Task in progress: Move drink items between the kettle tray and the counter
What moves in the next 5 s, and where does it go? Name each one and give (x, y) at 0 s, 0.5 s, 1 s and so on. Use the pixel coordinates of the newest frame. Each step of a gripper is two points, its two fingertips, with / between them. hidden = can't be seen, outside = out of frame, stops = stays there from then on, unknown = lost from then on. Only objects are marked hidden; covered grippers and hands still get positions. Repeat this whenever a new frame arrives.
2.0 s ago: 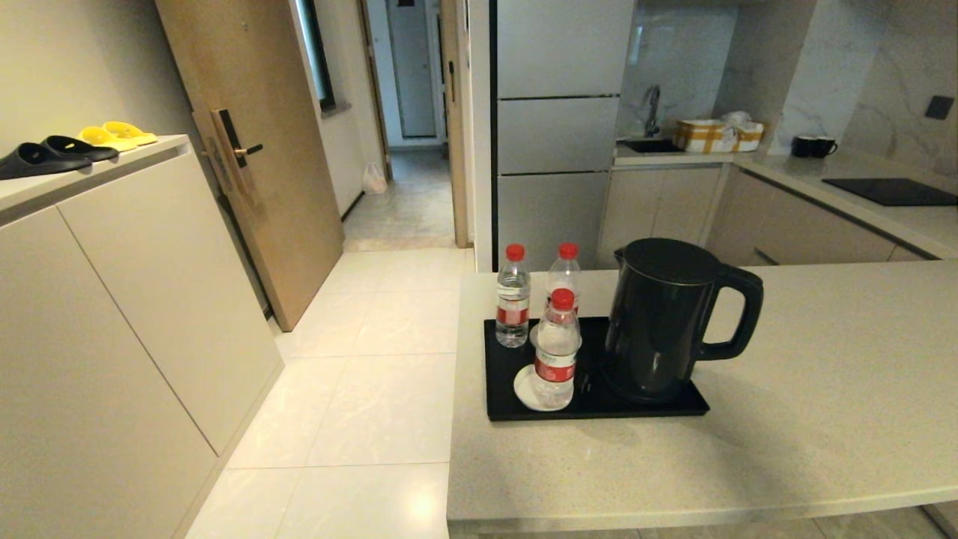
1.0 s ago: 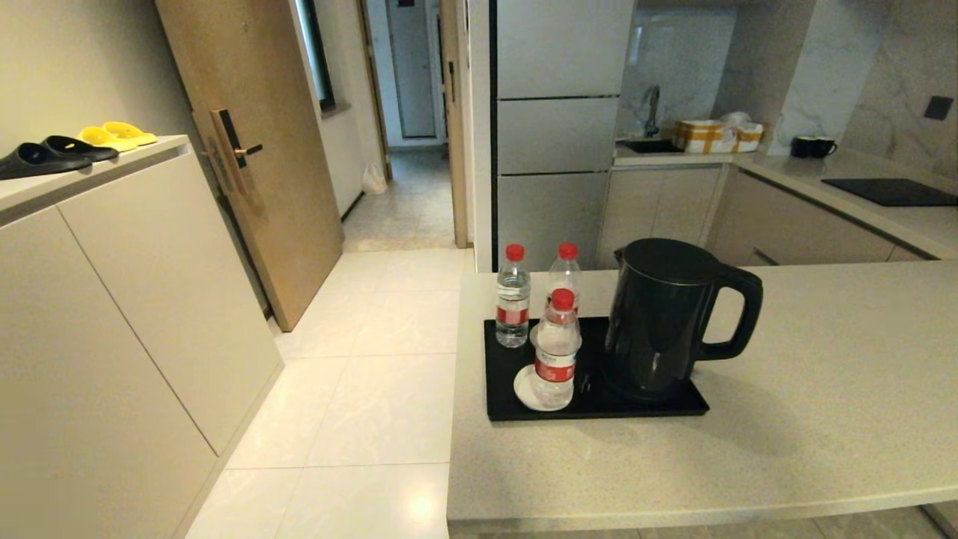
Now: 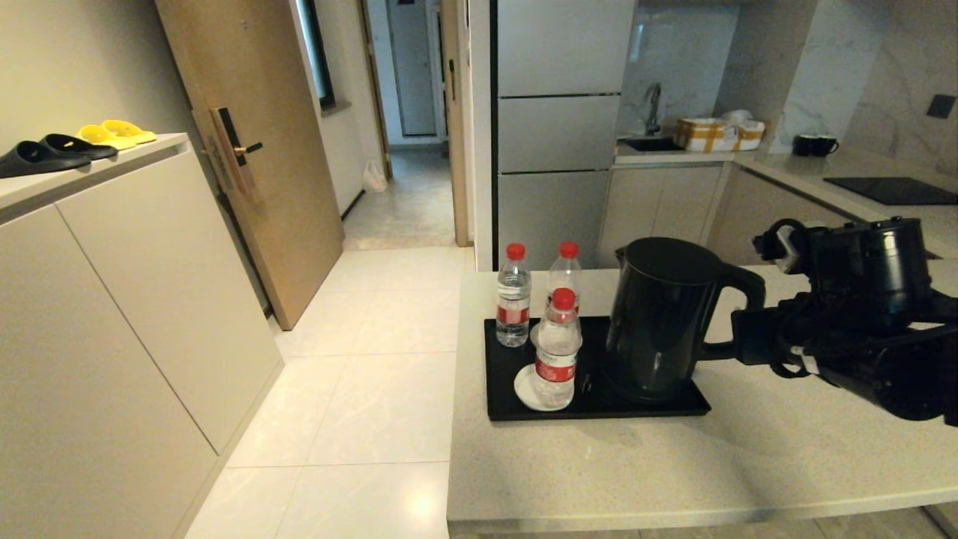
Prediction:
black electric kettle: (669, 317) (669, 317) (669, 317) (669, 317) (666, 314) (663, 312) (656, 310) (647, 308) stops
robot's right gripper: (726, 335)/(748, 333) (736, 366)/(807, 349) (747, 366)/(838, 354) (695, 331)/(779, 336) (717, 324)/(801, 332) (706, 329)/(786, 337) (694, 301)/(766, 309) (684, 309)/(752, 315) (667, 307)/(730, 310) (670, 311)/(734, 313) (686, 314)/(720, 316)

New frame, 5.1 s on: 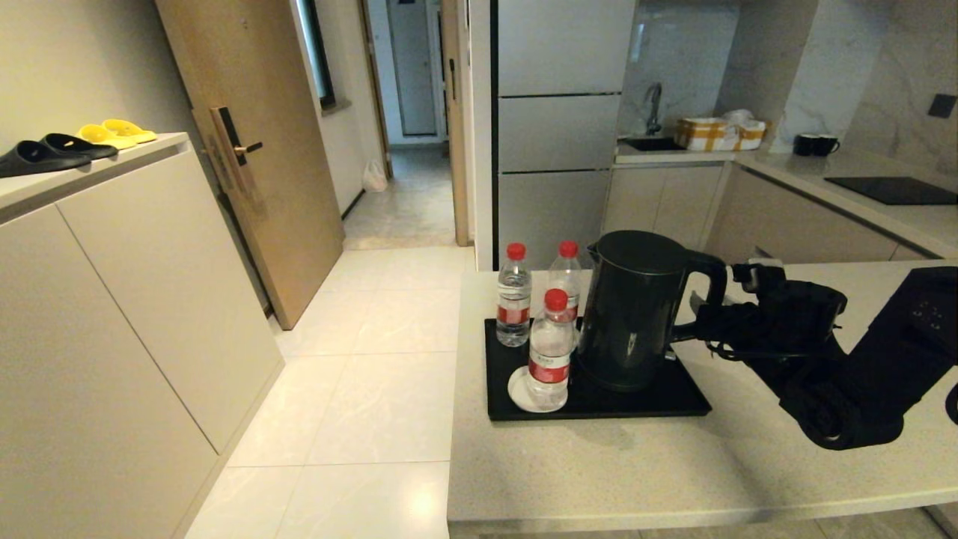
black electric kettle: (641, 307) (650, 310) (678, 304) (715, 293) (752, 281) (771, 280) (780, 280) (790, 284) (792, 287) (768, 283) (751, 281)
robot's right gripper: (688, 315)/(718, 315) (701, 313)/(712, 314) (715, 293)/(727, 294) (745, 275)/(758, 276) (814, 282)/(828, 285) (839, 287)/(853, 291) (851, 290)/(866, 294) (861, 300)/(875, 304) (848, 301)/(884, 311) (806, 308)/(865, 322) (756, 309)/(821, 321)

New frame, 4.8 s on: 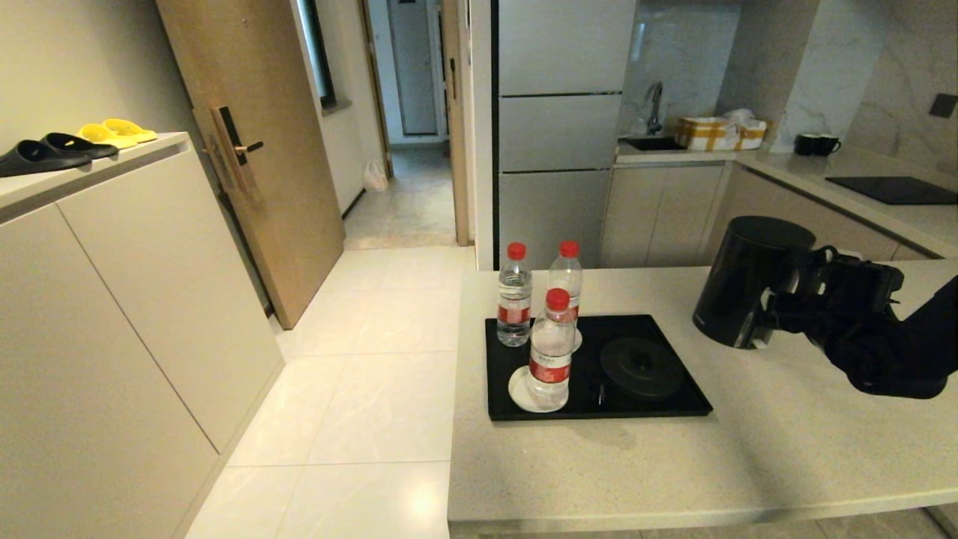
robot's right gripper: (760, 310)/(822, 322) (742, 311)/(808, 322) (706, 315)/(773, 322) (689, 305)/(761, 305) (648, 327)/(694, 322) (613, 354)/(615, 354) (597, 357)/(599, 357) (588, 388)/(592, 387) (560, 395)/(601, 383) (544, 389)/(600, 374) (531, 385)/(590, 369)

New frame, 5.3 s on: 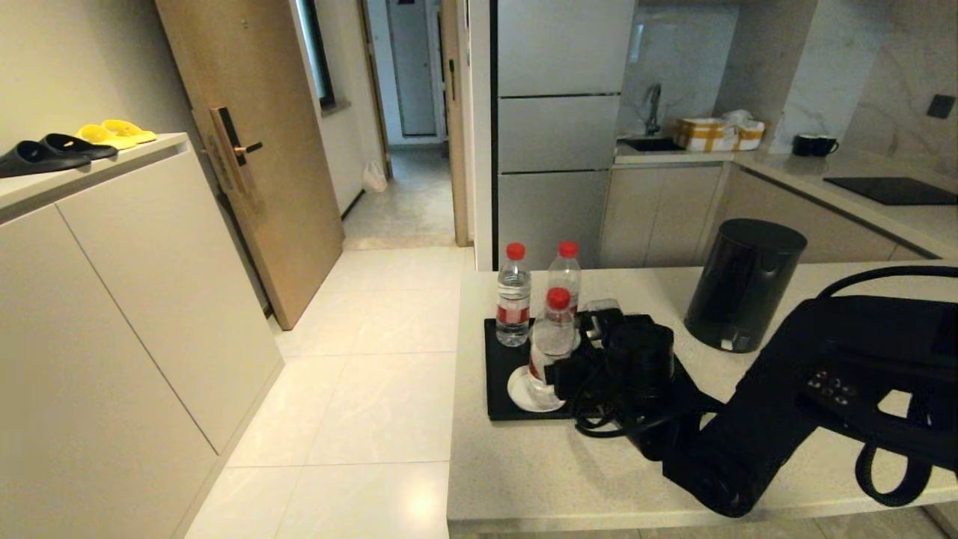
water bottle with red cap: (551, 353) (559, 347) (564, 335) (569, 318) (633, 304) (727, 290) (802, 315) (875, 337) (879, 356) (877, 363) (879, 366)
robot's right gripper: (528, 368)/(586, 355) (526, 361)/(583, 350) (539, 363)/(567, 357) (538, 352)/(566, 346) (629, 300)/(662, 297) (709, 291)/(746, 293) (757, 349)/(798, 356) (850, 352)/(896, 365) (854, 377)/(898, 389) (844, 376)/(903, 393) (826, 372)/(907, 394)

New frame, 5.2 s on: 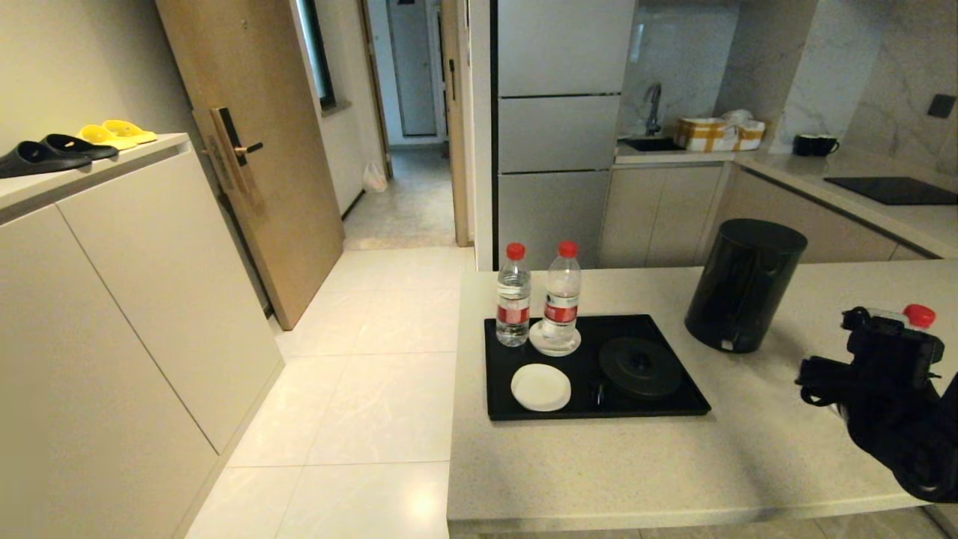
robot's right gripper: (797, 374)/(880, 394) (725, 395)/(780, 401) (732, 401)/(734, 401) (809, 312)/(812, 312) outside outside outside outside stops

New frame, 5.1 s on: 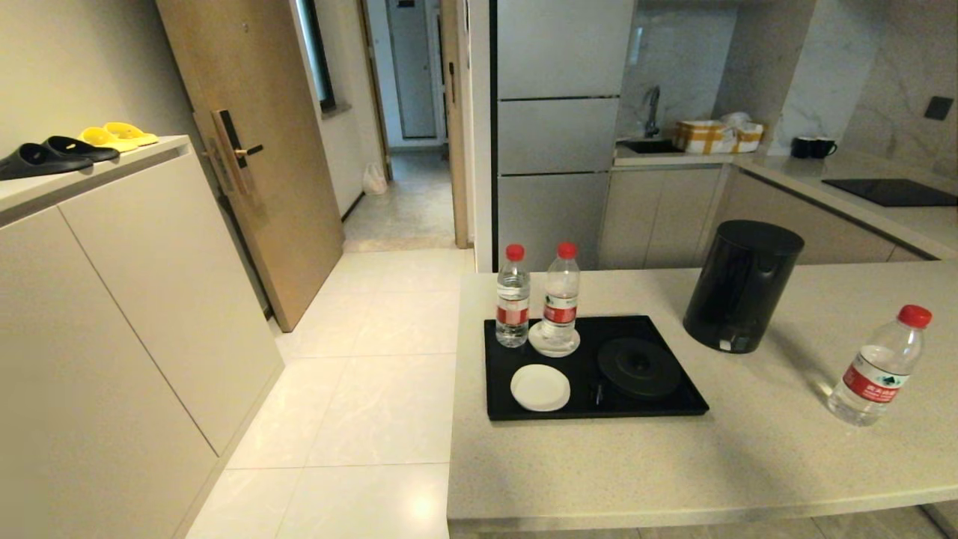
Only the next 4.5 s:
robot's right gripper: outside outside outside outside (850, 421)/(853, 422) (826, 405)/(829, 406) (858, 402)/(915, 428) (859, 417)/(953, 457) (891, 406)/outside (871, 399)/outside

